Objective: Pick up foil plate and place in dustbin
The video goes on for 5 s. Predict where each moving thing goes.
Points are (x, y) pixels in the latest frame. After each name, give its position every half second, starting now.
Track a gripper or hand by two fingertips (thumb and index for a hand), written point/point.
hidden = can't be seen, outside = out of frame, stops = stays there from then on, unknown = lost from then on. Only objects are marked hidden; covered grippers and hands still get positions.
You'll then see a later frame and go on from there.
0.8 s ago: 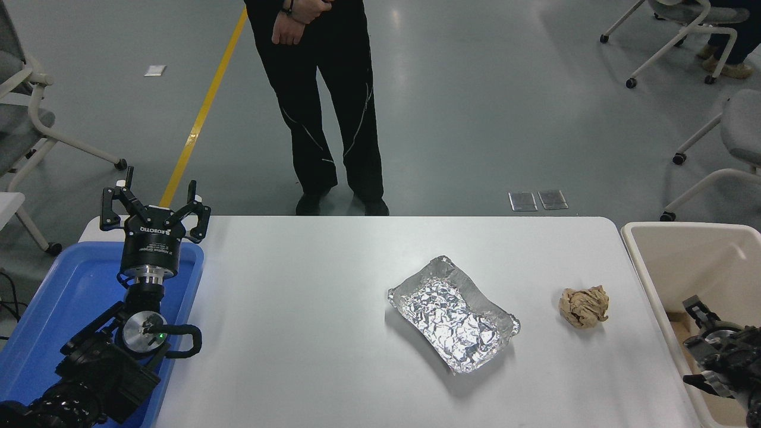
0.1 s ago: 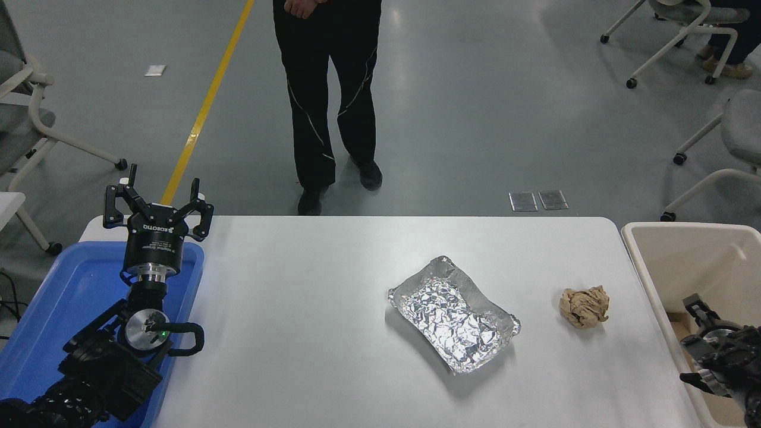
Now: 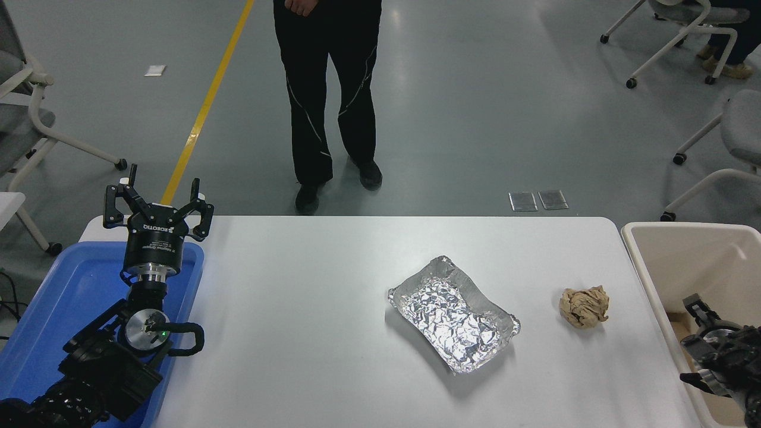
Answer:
bystander's hand: (315, 5)/(304, 15) (301, 6)/(292, 18) (285, 6)/(277, 18) (285, 6)/(279, 18) (293, 7)/(287, 18) (298, 7)/(292, 18) stops
robot's right gripper: (707, 310)/(741, 354) (707, 307)/(741, 351) (678, 280)/(711, 320) (661, 244)/(710, 274) (609, 258)/(671, 273) (597, 251)/(668, 260) (592, 256)/(662, 266) (535, 267)/(594, 277) (502, 309)/(553, 333) (486, 343)/(528, 379) (485, 339)/(514, 375)

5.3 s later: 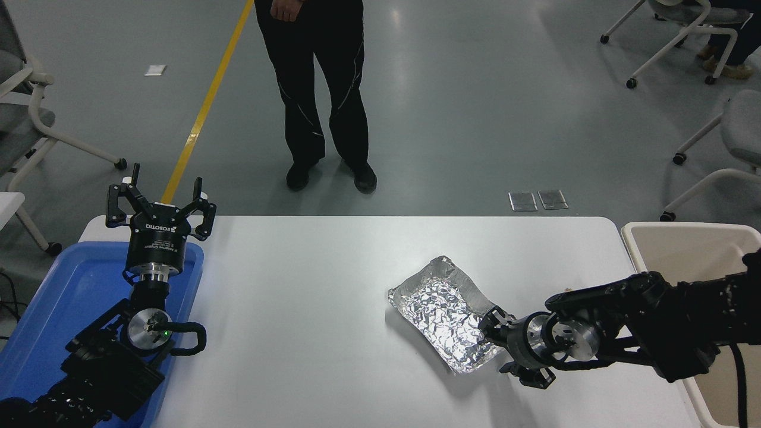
silver foil tray: (453, 315) (454, 317) (474, 300) (530, 278) (566, 218) (599, 214) (648, 237) (705, 272) (705, 327) hidden hidden
robot's right gripper: (492, 356)/(492, 356) (492, 357)/(492, 357) (518, 335)/(518, 335) (596, 302)/(596, 302) (646, 233)/(646, 233) (680, 242)/(680, 242) (714, 268)/(714, 268) (760, 319)/(760, 319) outside (744, 322)/outside (657, 258)/(694, 300)

